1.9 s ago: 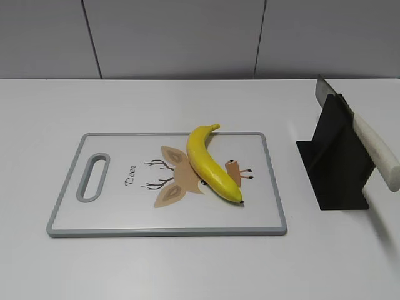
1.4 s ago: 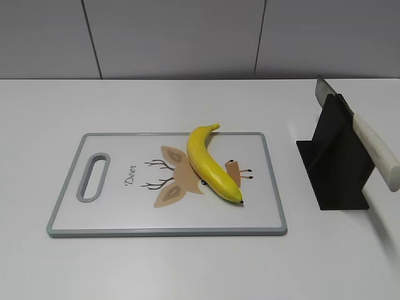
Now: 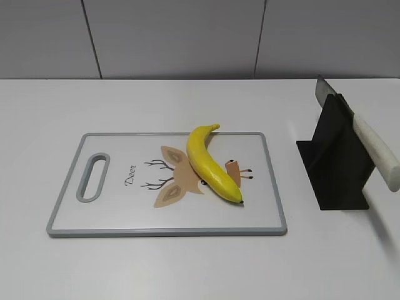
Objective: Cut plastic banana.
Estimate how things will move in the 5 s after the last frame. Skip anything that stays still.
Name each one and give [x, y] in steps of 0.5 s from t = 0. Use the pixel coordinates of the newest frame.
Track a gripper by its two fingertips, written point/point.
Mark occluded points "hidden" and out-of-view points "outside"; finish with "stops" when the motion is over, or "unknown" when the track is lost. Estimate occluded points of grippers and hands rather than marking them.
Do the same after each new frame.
white-handled knife: [359, 130] [359, 130] [359, 130] [359, 130] [359, 130] [360, 128] [360, 111] [351, 89] [323, 81] [274, 82] [233, 104]
robot's left gripper: outside outside outside outside outside outside outside outside outside outside [97, 62]/[97, 100]
robot's right gripper: outside outside outside [367, 152]/outside [359, 173]/outside [376, 174]/[389, 173] [379, 150]/[393, 150] [398, 123]/outside [373, 117]/[382, 113] [334, 112]/[336, 103] [303, 124]/[301, 114]

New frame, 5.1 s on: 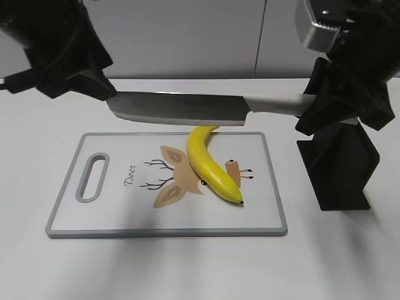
white-handled knife: [226, 108] [225, 100] [224, 116] [222, 131] [230, 144] [232, 147] [231, 109] [234, 95] [266, 88] [334, 76] [385, 90]
robot's left gripper: [110, 64]/[109, 101] [147, 100]/[145, 117] [154, 117]/[154, 117] [159, 135]/[159, 135] [170, 151]/[170, 151] [174, 149]/[174, 149] [167, 114]/[167, 114] [165, 83]/[165, 111] [130, 22]/[147, 55] outside/[74, 24] outside/[6, 54]
robot's right gripper: [300, 129]/[298, 119] [289, 119]/[287, 110] [289, 125]/[287, 116] [277, 148]/[277, 140] [279, 165]/[279, 157] [282, 164]/[281, 155] [286, 128]/[287, 119] [287, 119]/[290, 110] [308, 109]/[313, 103] [367, 101]/[378, 96] outside

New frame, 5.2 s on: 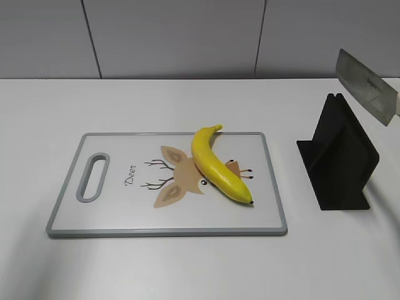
white-handled knife: [396, 111] [381, 122] [369, 132] [367, 136] stops
robot's right gripper: outside [398, 164]/outside [387, 185]/outside [379, 187]/[392, 187] [389, 194]/outside [385, 190]/[399, 190] [374, 186]/outside [378, 139]/outside outside outside outside

